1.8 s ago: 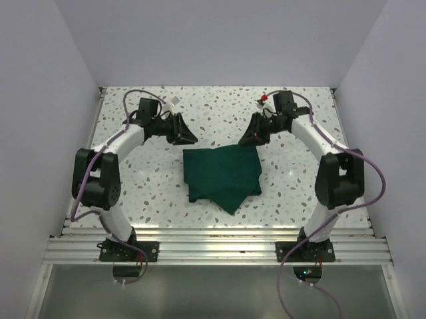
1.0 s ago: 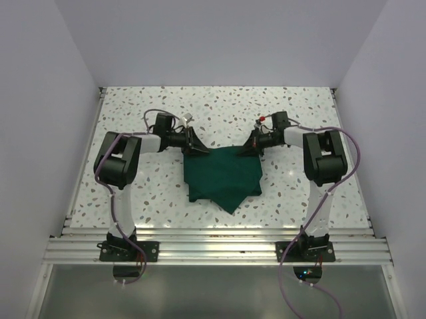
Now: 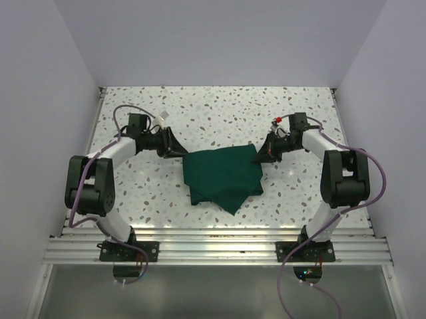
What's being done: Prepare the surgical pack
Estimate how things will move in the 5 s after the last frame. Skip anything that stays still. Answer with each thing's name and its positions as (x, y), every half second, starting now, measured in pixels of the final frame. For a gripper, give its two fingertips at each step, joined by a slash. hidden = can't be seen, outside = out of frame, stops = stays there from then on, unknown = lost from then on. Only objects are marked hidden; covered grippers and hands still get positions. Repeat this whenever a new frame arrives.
dark green surgical drape pack: (223, 175) (223, 175) (222, 174) (220, 172) (212, 167) (206, 162) stops
robot's left gripper: (185, 155)/(188, 153) (194, 174)/(196, 173) (176, 165)/(184, 163) (180, 161)/(189, 161) (200, 158)/(214, 162) (217, 162)/(231, 169) (217, 171)/(226, 176) (221, 173)/(222, 173) (222, 173)/(223, 173) (223, 170)/(223, 170) (223, 168)/(223, 168)
robot's right gripper: (252, 161)/(253, 161) (252, 175)/(252, 175) (264, 198)/(264, 198) (250, 195)/(250, 195) (238, 149)/(244, 154) (259, 166)/(270, 174) (257, 168)/(268, 176) (252, 166)/(258, 172) (241, 158)/(244, 161) (234, 160)/(234, 161) (220, 161)/(220, 161)

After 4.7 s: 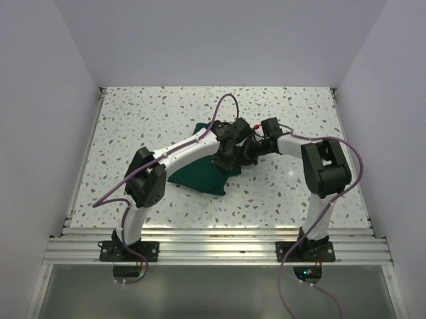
robot's left gripper: (223, 170)/(223, 170) (219, 167)/(219, 167) (219, 166)/(219, 166) (221, 165)/(221, 165) (225, 164)/(225, 164) (226, 164)/(226, 164) (227, 167)/(227, 167) (226, 167)/(226, 167) (226, 168)/(226, 168) (226, 167)/(227, 168) (214, 155)/(224, 156)
robot's right gripper: (229, 164)/(230, 164) (212, 161)/(212, 161) (213, 161)/(214, 162) (211, 163)/(211, 163) (219, 166)/(219, 166) (217, 174)/(217, 174) (234, 151)/(234, 151) (225, 152)/(225, 152) (221, 148)/(221, 148) (212, 141)/(212, 141) (223, 142)/(223, 142)

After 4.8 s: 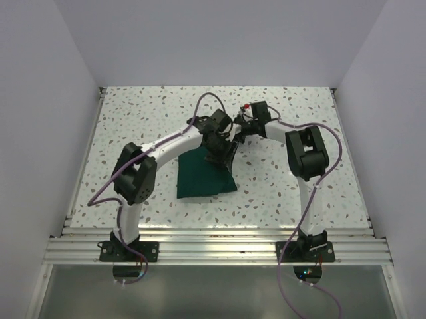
robot's left gripper: (220, 166)/(230, 170) (217, 128)/(221, 128) (225, 141)/(227, 140) (229, 142)/(230, 141) (224, 134)/(227, 132) (191, 109)/(199, 107) (165, 155)/(173, 154) (171, 172)/(178, 171) (179, 160)/(185, 159) (167, 156)/(177, 155) (153, 143)/(169, 142)
robot's right gripper: (219, 141)/(219, 141) (230, 145)/(230, 145) (220, 171)/(220, 171) (226, 184)/(226, 184) (234, 198)/(234, 198) (237, 167)/(237, 167) (247, 155)/(248, 155) (237, 170)/(241, 170) (231, 173)/(235, 173) (235, 174)/(240, 175) (246, 163)/(253, 163)

